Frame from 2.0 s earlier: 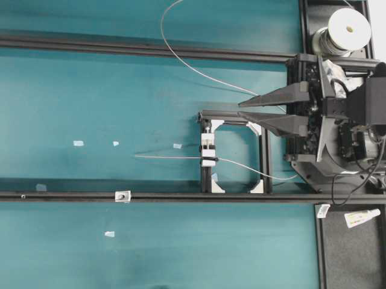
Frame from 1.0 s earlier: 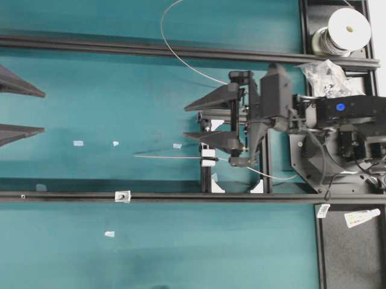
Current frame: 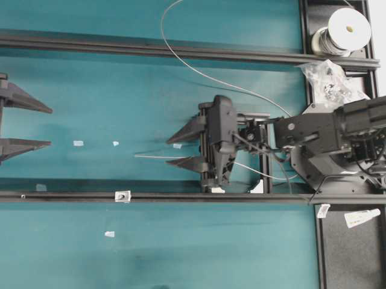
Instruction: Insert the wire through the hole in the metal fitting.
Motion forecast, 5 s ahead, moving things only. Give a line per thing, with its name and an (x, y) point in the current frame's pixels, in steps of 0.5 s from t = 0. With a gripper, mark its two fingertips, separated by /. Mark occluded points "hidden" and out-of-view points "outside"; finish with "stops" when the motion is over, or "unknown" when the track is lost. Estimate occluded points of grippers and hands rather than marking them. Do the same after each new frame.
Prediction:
thin grey wire: (216, 159) (216, 159) (216, 159) (216, 159) (215, 159) (214, 159) (214, 157) (219, 157) (223, 162) (223, 179) (223, 191)
robot's left gripper: (53, 107)/(51, 151) (53, 107)/(51, 151) (53, 107)/(51, 151) (53, 107)/(51, 151) (53, 108)/(50, 152) (53, 108)/(50, 151) (53, 108)/(51, 151) (53, 106)/(51, 150) (53, 124)/(46, 169) (58, 146)/(47, 190) (60, 153)/(50, 196)
robot's right gripper: (171, 163)/(172, 141) (162, 167)/(164, 147) (166, 166)/(167, 149) (166, 162)/(167, 153) (165, 158)/(165, 158) (163, 157)/(163, 157) (167, 151)/(167, 151) (177, 147)/(177, 146) (185, 153)/(185, 153) (183, 174)/(183, 173) (180, 189)/(180, 189)

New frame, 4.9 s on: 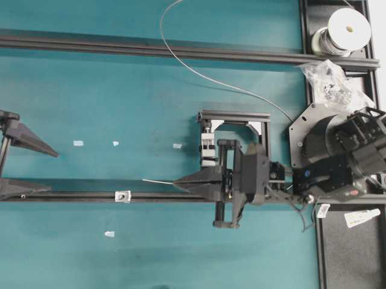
thin grey wire: (223, 190) (223, 197) (224, 198) (223, 197) (222, 196) (220, 196) (220, 196) (219, 196) (218, 197) (216, 198) (213, 199)
robot's left gripper: (59, 151)/(49, 194) (67, 162)/(57, 204) (71, 168)/(61, 209) (74, 170)/(63, 211) (73, 170)/(63, 212) (74, 171)/(63, 212) (75, 170)/(65, 212) stops
robot's right gripper: (180, 185)/(180, 185) (181, 198)/(181, 198) (181, 200)/(181, 200) (179, 198)/(179, 197) (178, 197)/(178, 197) (177, 197)/(177, 197) (176, 197)/(176, 196) (176, 197)/(176, 196) (174, 198)/(174, 197) (171, 199)/(171, 199) (168, 200)/(169, 200)

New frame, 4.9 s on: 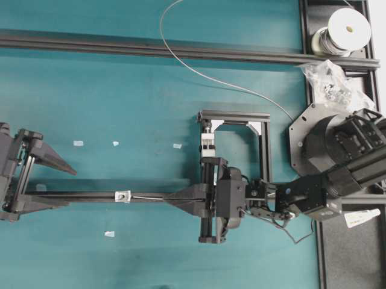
thin grey wire: (213, 199) (212, 199) (210, 198) (210, 200) (210, 200) (210, 199) (210, 198) (210, 199) (205, 200) (195, 200) (192, 200)
robot's left gripper: (77, 169)/(67, 211) (78, 169)/(67, 210) (78, 168)/(67, 210) (78, 168)/(67, 209) (78, 167)/(68, 209) (78, 167)/(68, 209) (78, 167)/(68, 208) (78, 167)/(68, 208) (78, 166)/(68, 207) (84, 165)/(75, 206) (97, 167)/(90, 206)
robot's right gripper: (169, 201)/(169, 200) (167, 199)/(167, 199) (165, 198)/(165, 198) (164, 202)/(164, 202) (164, 202)/(164, 202) (166, 199)/(166, 199) (166, 199)/(166, 199) (166, 200)/(166, 200) (157, 201)/(158, 201) (144, 197)/(144, 197) (135, 198)/(136, 198)

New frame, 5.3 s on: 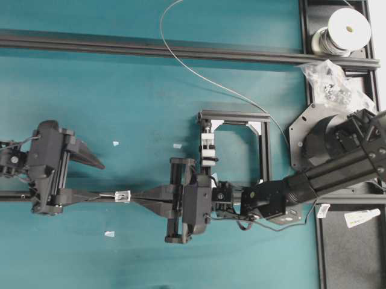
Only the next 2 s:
robot's left gripper: (105, 164)/(100, 203) (108, 165)/(105, 202) (109, 178)/(106, 213) (110, 193)/(110, 196) (111, 194)/(111, 194)

